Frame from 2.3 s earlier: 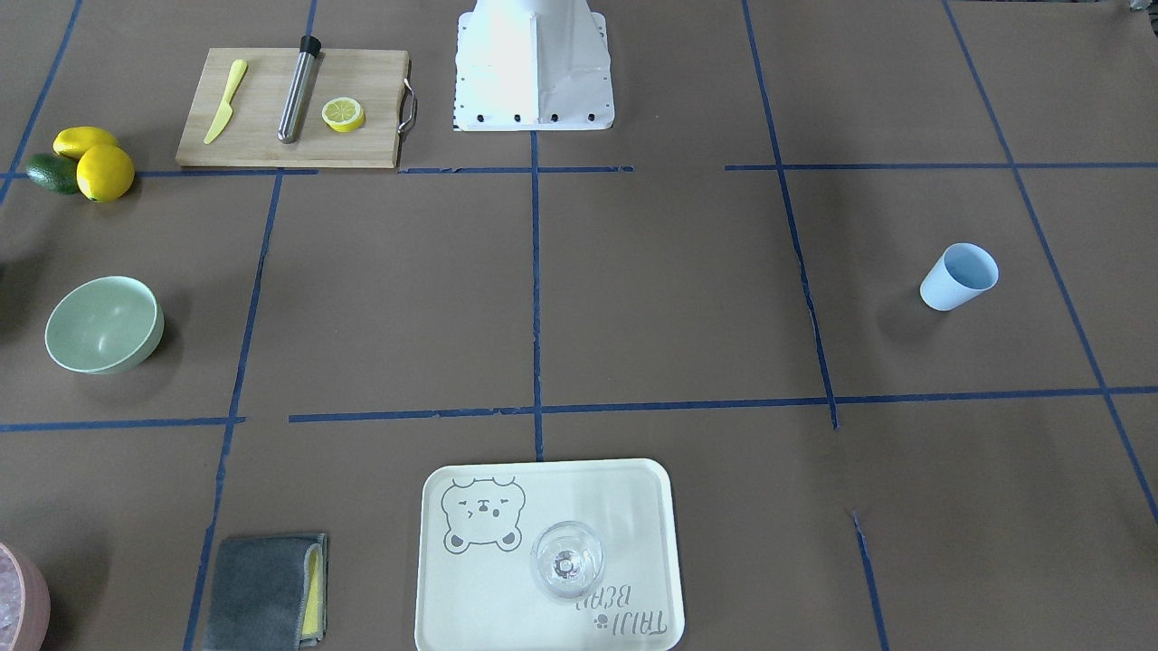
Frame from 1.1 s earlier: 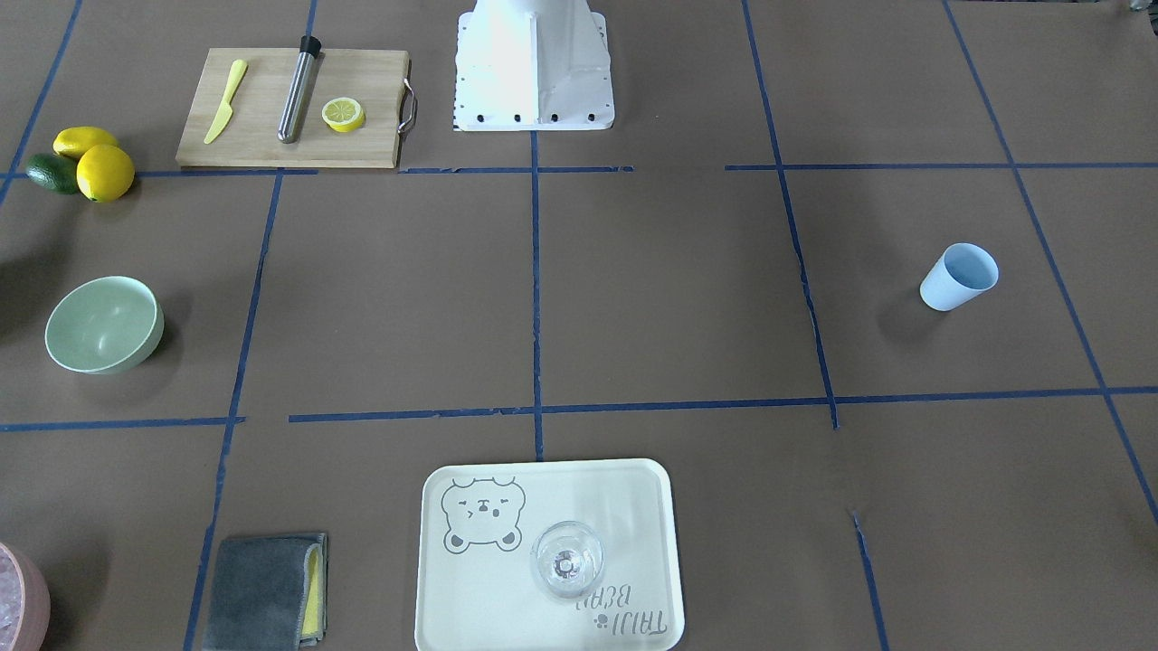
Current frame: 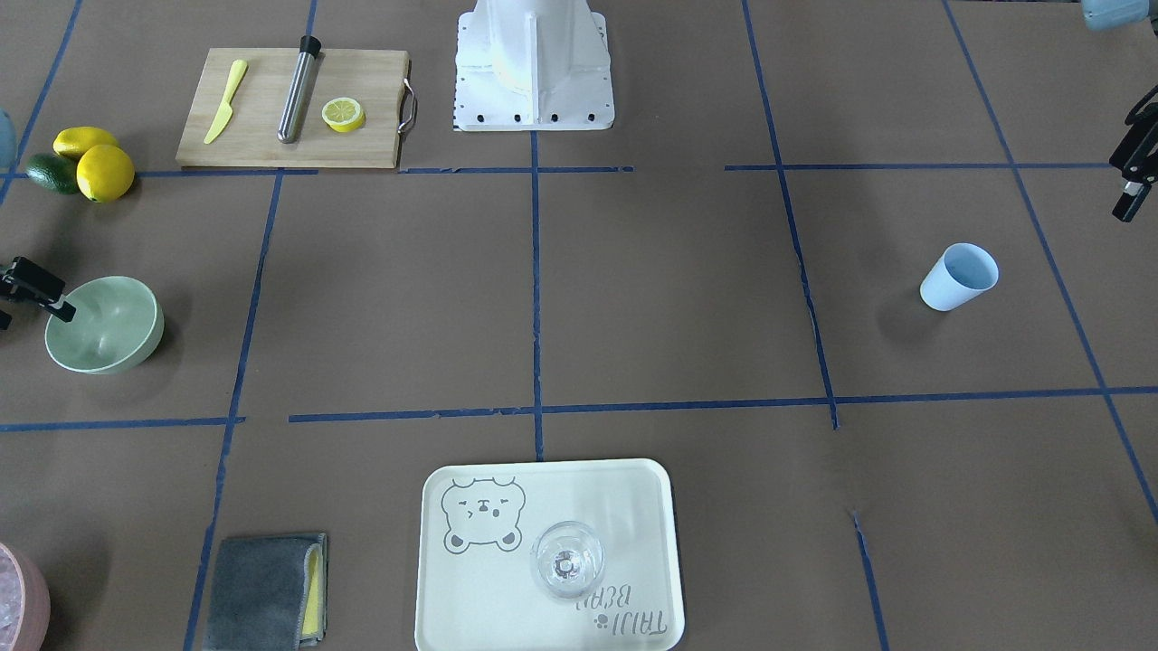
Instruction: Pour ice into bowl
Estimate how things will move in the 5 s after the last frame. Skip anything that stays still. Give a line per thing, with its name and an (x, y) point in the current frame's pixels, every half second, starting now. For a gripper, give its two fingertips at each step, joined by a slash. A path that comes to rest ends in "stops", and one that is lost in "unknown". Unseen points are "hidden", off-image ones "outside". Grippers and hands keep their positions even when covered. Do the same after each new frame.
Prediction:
green bowl: (105, 325) (116, 325) (144, 318) (213, 293) (283, 268) (406, 243) (525, 226) (559, 234) (593, 242) (607, 244) (610, 244)
robot's left gripper: outside/(1125, 219) outside/(1128, 220) outside/(1109, 225) (1097, 245)/(1019, 230) (1045, 206)/(979, 191) (1037, 216)/(975, 208) (987, 231)/(933, 227) (979, 258)/(923, 259) (984, 271)/(927, 276) (962, 289)/(907, 294) (972, 294)/(920, 300)
robot's right gripper: (71, 317)/(11, 324) (98, 322)/(47, 328) (101, 318)/(91, 320) (82, 300)/(80, 300) (181, 267)/(178, 267) (392, 239)/(389, 239) (486, 221)/(483, 221) (533, 230)/(530, 230) (554, 239)/(551, 238) stops

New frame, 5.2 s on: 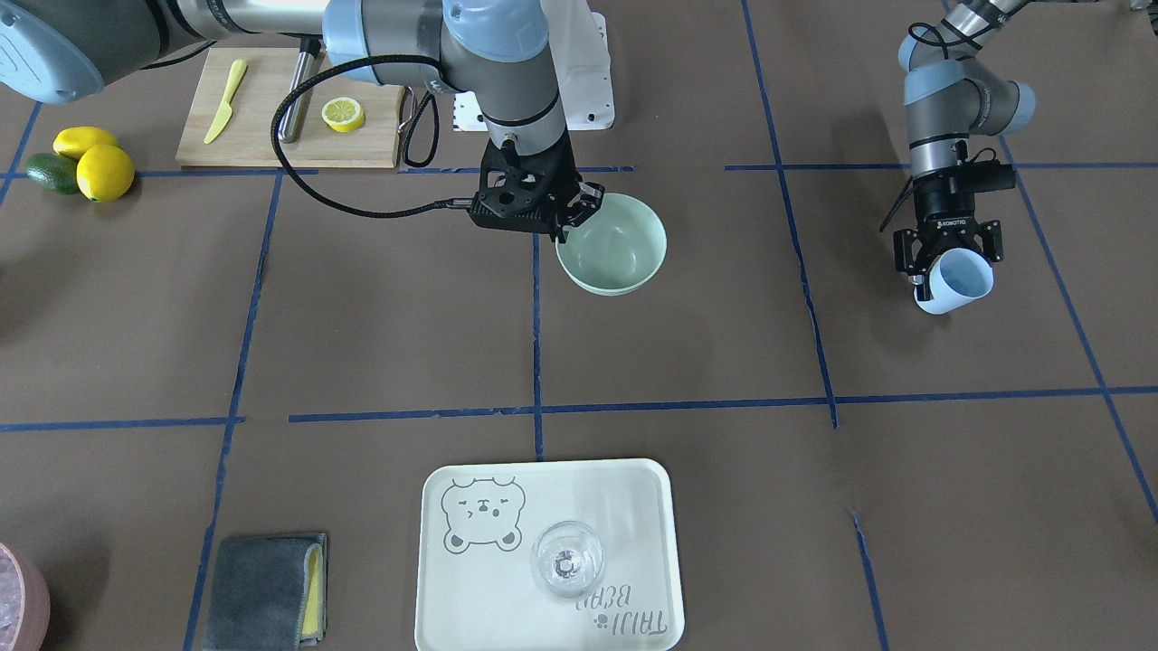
green bowl: (612, 244) (627, 255) (642, 265) (668, 282) stops
light blue cup: (953, 280) (951, 279) (948, 278) (957, 277) (916, 273) (862, 268) (817, 257) (779, 240) (767, 239) stops
robot's left gripper: (977, 297)/(925, 302) (962, 306)/(917, 309) (970, 300)/(919, 300) (987, 301)/(934, 301) (970, 305)/(910, 304) (896, 299)/(836, 300) (821, 275)/(767, 281) (805, 255)/(762, 272) (775, 250)/(759, 269) (766, 252)/(758, 271) (763, 248)/(768, 267)
robot's right gripper: (562, 238)/(559, 238) (565, 241)/(562, 240) (600, 264)/(597, 264) (637, 280)/(627, 280) (682, 271)/(625, 272) (621, 264)/(554, 264) (539, 269)/(474, 271) (528, 273)/(463, 274) stops

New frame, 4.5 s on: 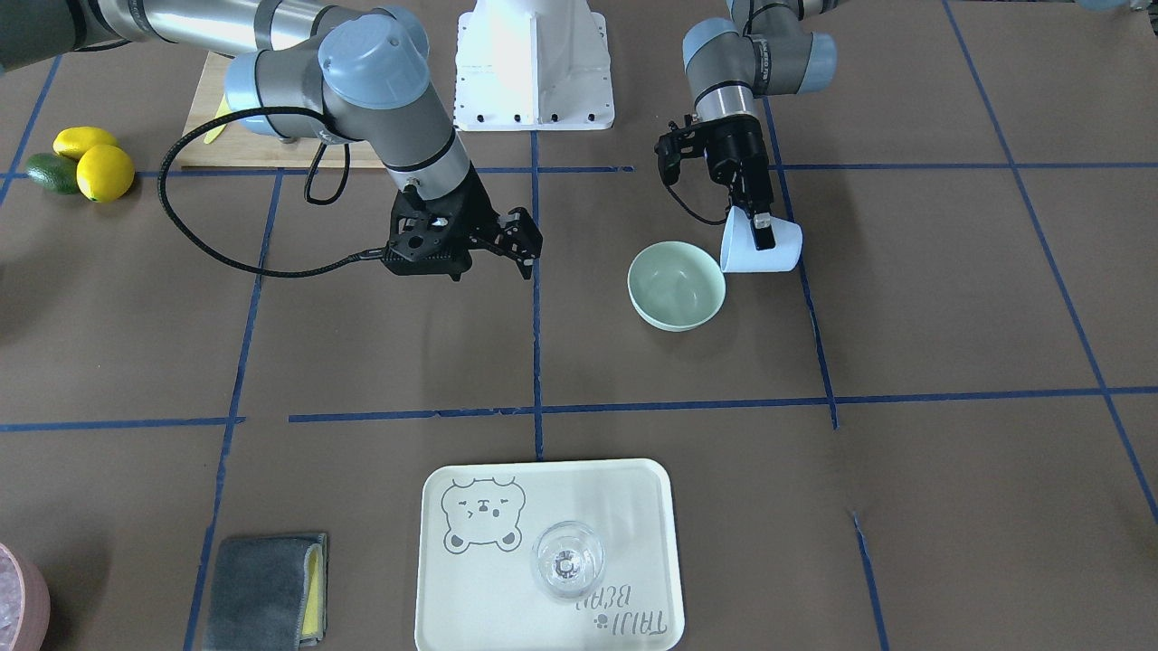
light blue cup: (760, 242) (761, 240) (763, 238) (760, 230) (755, 219) (770, 206) (785, 192) (846, 193) (909, 193) (963, 193) (986, 204)
robot's left gripper: (766, 252)/(757, 271) (763, 249)/(767, 267) (760, 244)/(775, 262) (758, 241)/(772, 260) (752, 227)/(762, 247) (752, 211)/(755, 227) (788, 209)/(777, 219) (868, 209)/(830, 214) (968, 222)/(916, 225) (1015, 219)/(959, 217) (996, 224)/(946, 216)
robot's right gripper: (526, 275)/(462, 277) (526, 275)/(462, 277) (526, 275)/(462, 277) (526, 275)/(462, 277) (527, 274)/(462, 276) (531, 271)/(466, 273) (535, 268)/(471, 270) (538, 265)/(474, 267) (542, 260)/(478, 264) stops

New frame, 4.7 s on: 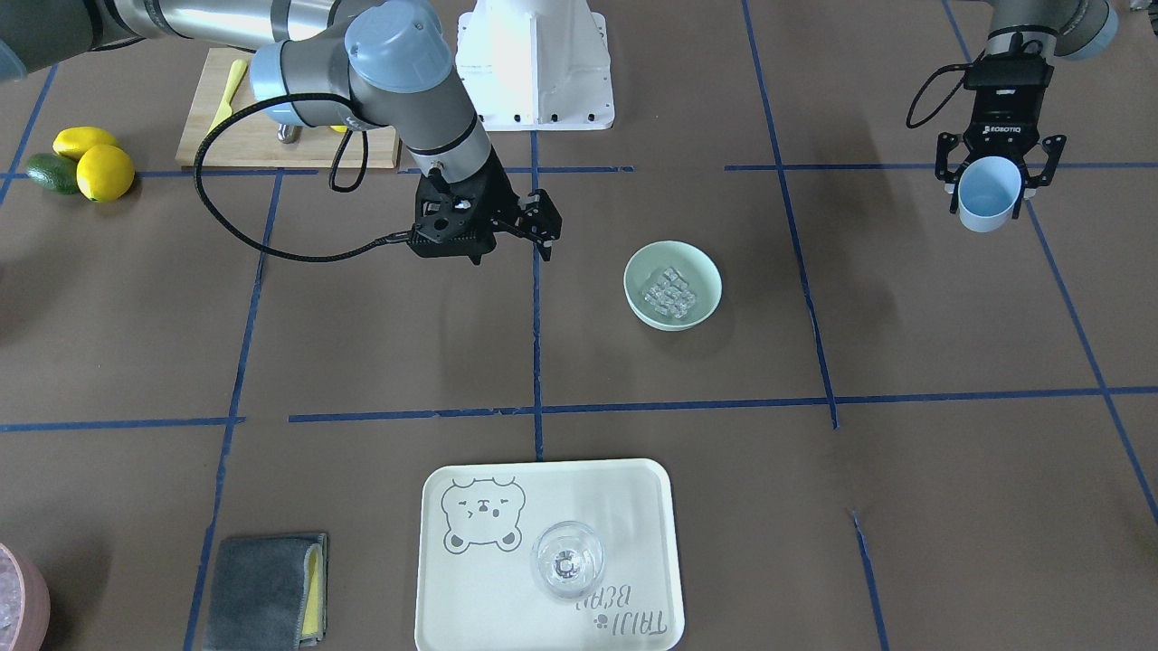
green bowl: (673, 286) (673, 286) (673, 286) (673, 286) (673, 286) (673, 286) (673, 286) (673, 286) (673, 286) (635, 269) (595, 251)
light blue cup: (988, 193) (984, 214) (980, 234) (973, 256) (964, 273) (960, 273) (952, 276) stops
ice cubes: (669, 293) (669, 293) (669, 293) (669, 293) (669, 293) (669, 293) (669, 293) (669, 293) (669, 293) (635, 277) (599, 260)
robot's left gripper: (1005, 221)/(951, 214) (982, 227)/(936, 218) (991, 248)/(947, 242) (995, 279)/(949, 281) (984, 293)/(939, 296) (990, 288)/(930, 292) (989, 278)/(926, 280) (1007, 259)/(941, 260) (1020, 255)/(951, 256) (1038, 258)/(965, 258) (1098, 272)/(1014, 270)
robot's right gripper: (546, 256)/(482, 260) (549, 255)/(485, 259) (550, 254)/(486, 258) (551, 253)/(487, 257) (562, 248)/(498, 252) (598, 252)/(534, 257) (641, 272)/(578, 275) (654, 281)/(592, 283) (648, 286)/(606, 288) (635, 284)/(632, 284) (616, 266)/(613, 266)

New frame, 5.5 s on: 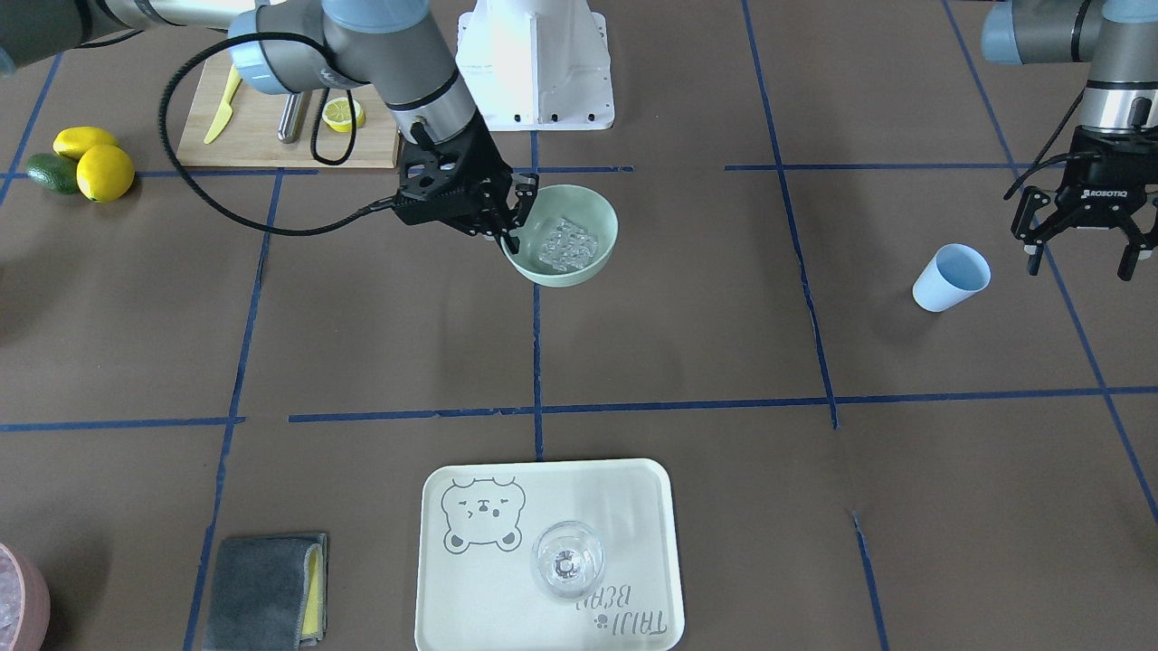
green bowl: (559, 235) (403, 252) (253, 271) (153, 287) (123, 296) stops
ice cubes: (566, 244) (418, 261) (273, 278) (173, 293) (145, 298) stops
robot's left gripper: (1123, 279)/(1037, 275) outside/(1131, 291) outside/(1129, 278) outside/(1128, 276) outside/(1128, 277) outside/(1128, 277) outside/(1133, 276) outside/(1149, 268) outside outside outside
robot's right gripper: (517, 250)/(514, 251) (356, 268)/(353, 269) (185, 290)/(181, 291) (108, 302)/(103, 303) (80, 296)/(51, 301) (8, 292)/outside outside outside outside outside outside

